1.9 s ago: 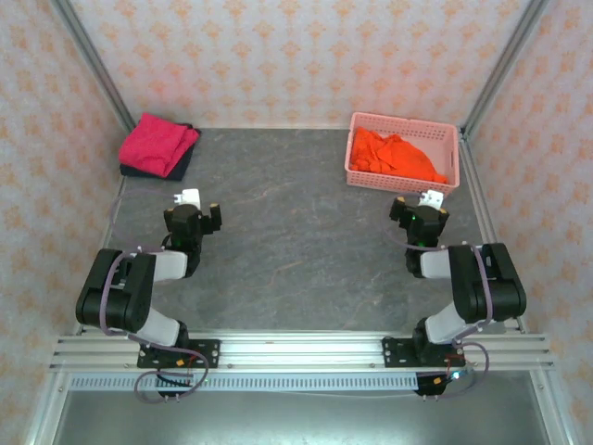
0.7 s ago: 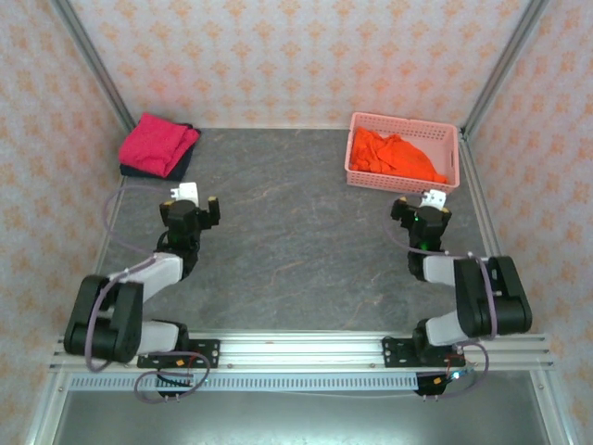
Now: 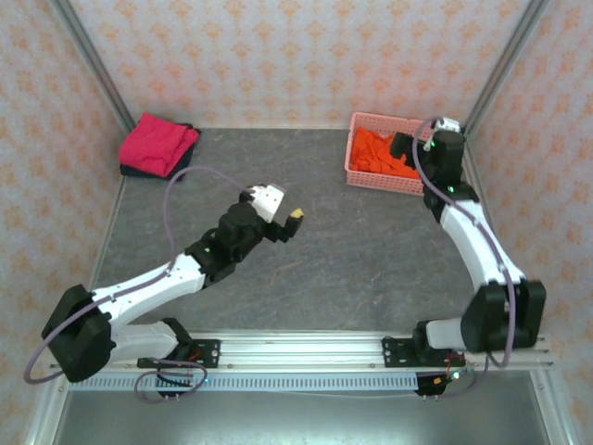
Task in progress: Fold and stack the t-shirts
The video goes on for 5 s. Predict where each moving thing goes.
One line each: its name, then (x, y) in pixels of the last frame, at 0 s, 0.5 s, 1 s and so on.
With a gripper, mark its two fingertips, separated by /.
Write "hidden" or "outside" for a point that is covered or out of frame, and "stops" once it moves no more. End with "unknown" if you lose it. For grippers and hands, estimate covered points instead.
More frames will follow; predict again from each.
orange t-shirt: (392, 158) (392, 158) (392, 158) (387, 153) (374, 143) (361, 132) (333, 161) (334, 184) (341, 189) (353, 193) (341, 181)
robot's left gripper: (265, 190)/(297, 209) (299, 196)/(327, 220) (298, 198)/(325, 222) (296, 197)/(324, 221) (293, 196)/(323, 218) (283, 186)/(315, 200) (275, 183)/(308, 195) (288, 196)/(288, 196) (281, 201)/(309, 214) (323, 215)/(323, 215) (297, 195)/(297, 195)
robot's right gripper: (402, 138)/(435, 148) (380, 150)/(405, 158) (378, 154)/(395, 158) (384, 157)/(384, 157) (390, 100)/(391, 100) (375, 74)/(376, 74) (356, 82)/(357, 82) (349, 124)/(350, 124) (363, 132)/(363, 132) (372, 137)/(373, 137) (371, 134)/(372, 134)

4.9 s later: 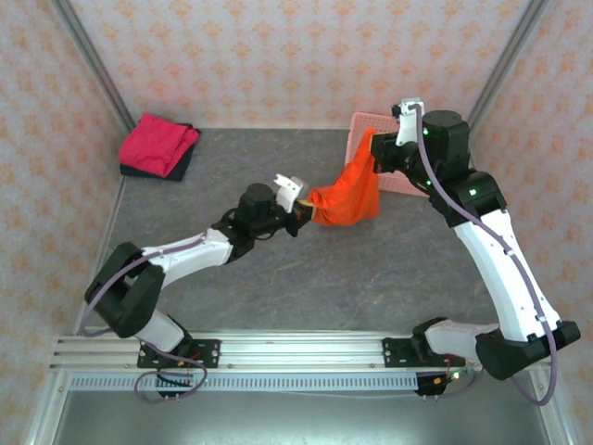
orange t-shirt: (353, 188) (294, 150) (290, 149) (286, 155) (279, 187) (271, 219) (271, 219) (270, 215) (267, 209) stops
robot's left gripper: (315, 205)/(315, 205) (212, 119)/(212, 120) (191, 111)/(192, 111) (182, 82)/(182, 82) (189, 169)/(190, 169) (171, 242)/(203, 230) (182, 236)/(208, 219) (222, 213)/(232, 207) (218, 193)/(227, 186) (222, 184)/(250, 175) (228, 209)/(243, 205)
robot's right gripper: (374, 137)/(374, 137) (378, 82)/(379, 82) (375, 85)/(376, 85) (347, 60)/(348, 59) (338, 170)/(339, 170) (329, 230)/(350, 227) (312, 220)/(334, 220) (316, 226)/(332, 228) (315, 228)/(330, 230) (331, 218)/(347, 223) (337, 223)/(353, 228)

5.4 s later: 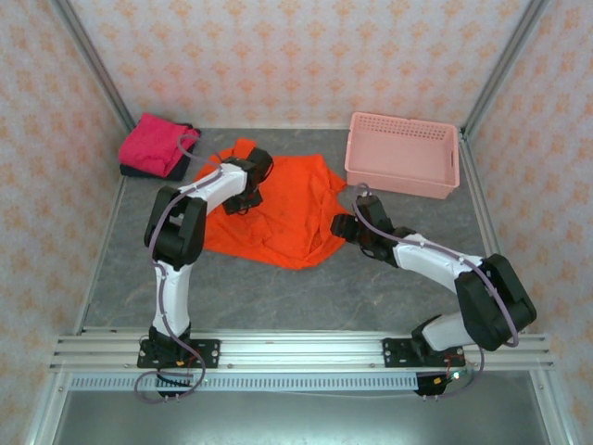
orange t-shirt: (266, 207) (266, 207) (265, 207) (263, 210) (259, 216) (258, 216) (258, 216) (259, 216) (261, 217) (266, 219) (270, 217)
robot's left gripper: (230, 209)/(244, 204) (226, 215)/(230, 212) (219, 207)/(220, 207) (192, 265)/(192, 265) (176, 282)/(203, 259) (191, 298)/(206, 278) (201, 287)/(201, 287) (199, 282)/(199, 282) (199, 282)/(199, 281) (193, 282)/(193, 282) (189, 276)/(190, 276)
robot's right gripper: (337, 224)/(352, 228) (335, 223)/(351, 228) (335, 222)/(350, 227) (331, 227)/(346, 232) (336, 217)/(352, 223) (337, 220)/(353, 226) (338, 219)/(354, 226) (319, 191)/(336, 195) (327, 196)/(328, 196) (362, 211)/(363, 211) (364, 195)/(364, 195)

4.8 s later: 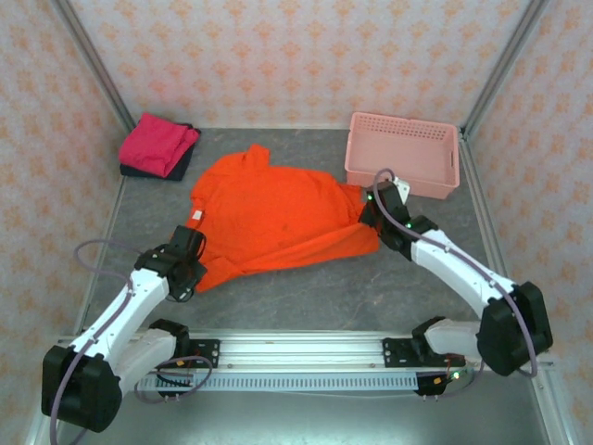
orange t-shirt: (271, 220) (268, 213) (267, 213) (267, 213) (267, 213) (267, 213) (267, 213) (270, 209) (280, 201) (284, 210) (276, 189)
robot's left gripper: (188, 281)/(188, 281) (193, 270)/(193, 269) (196, 263)/(196, 263) (196, 262)/(196, 262) (196, 262)/(196, 262) (196, 262)/(196, 262) (196, 262)/(196, 262) (195, 261)/(195, 261) (174, 218)/(174, 218) (170, 229)/(170, 229) (104, 169)/(104, 169)
robot's right gripper: (376, 209)/(377, 209) (343, 187)/(363, 192) (360, 227)/(372, 234) (360, 227)/(368, 233) (357, 212)/(366, 218) (351, 216)/(360, 222) (351, 223)/(358, 228) (356, 217)/(357, 217) (377, 178)/(378, 179) (371, 207)/(371, 207) (403, 152)/(403, 152)

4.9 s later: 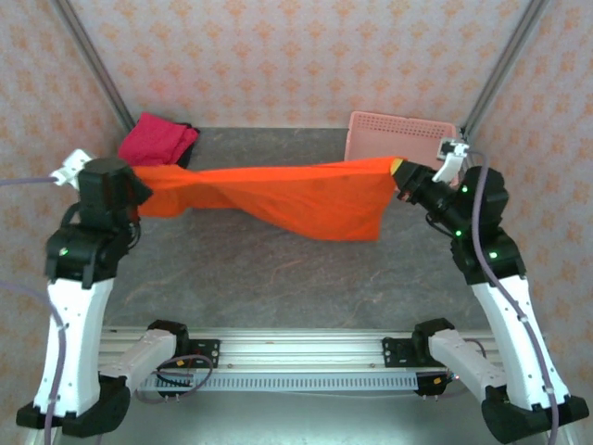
orange t-shirt: (279, 194) (264, 170) (253, 156) (258, 178) (260, 200) (260, 209) (261, 213) (261, 214) (256, 209) (253, 206) (252, 205)
robot's left gripper: (120, 181)/(120, 181) (110, 137)/(110, 137) (106, 46)/(106, 46) (117, 150)/(117, 150) (167, 261)/(167, 261) (167, 262)/(167, 262) (165, 274)/(165, 273) (164, 271)/(164, 271) (162, 244)/(162, 244) (161, 233)/(161, 233) (166, 218)/(166, 218)
robot's right gripper: (396, 162)/(397, 162) (399, 113)/(400, 113) (378, 55)/(378, 56) (375, 132)/(376, 132) (364, 240)/(364, 240) (366, 246)/(366, 246) (374, 258)/(374, 259) (374, 259)/(374, 260) (363, 229)/(364, 229) (353, 218)/(354, 218) (352, 219)/(353, 219)

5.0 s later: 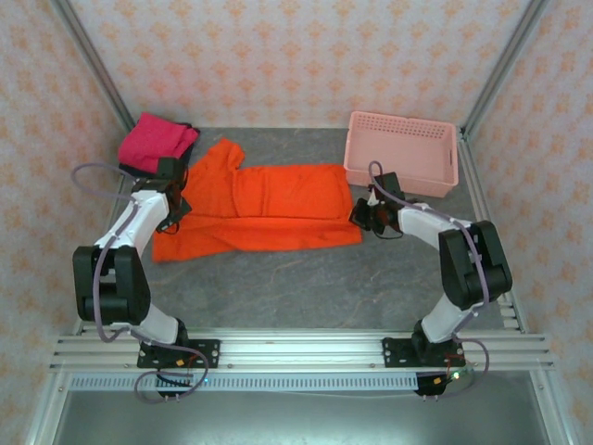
robot's left gripper: (166, 218)/(166, 218) (167, 221)/(167, 221) (162, 227)/(180, 216) (151, 219)/(179, 199) (172, 244)/(189, 230) (179, 229)/(196, 215) (181, 216)/(197, 201) (183, 220)/(200, 202) (193, 234)/(207, 218) (195, 222)/(208, 207) (185, 207)/(202, 188)
robot's right gripper: (352, 219)/(353, 219) (350, 219)/(351, 219) (345, 213)/(356, 219) (344, 207)/(356, 213) (316, 223)/(326, 228) (318, 200)/(328, 205) (318, 191)/(328, 196) (318, 202)/(328, 206) (321, 205)/(331, 209) (322, 208)/(333, 212) (340, 213)/(352, 218)

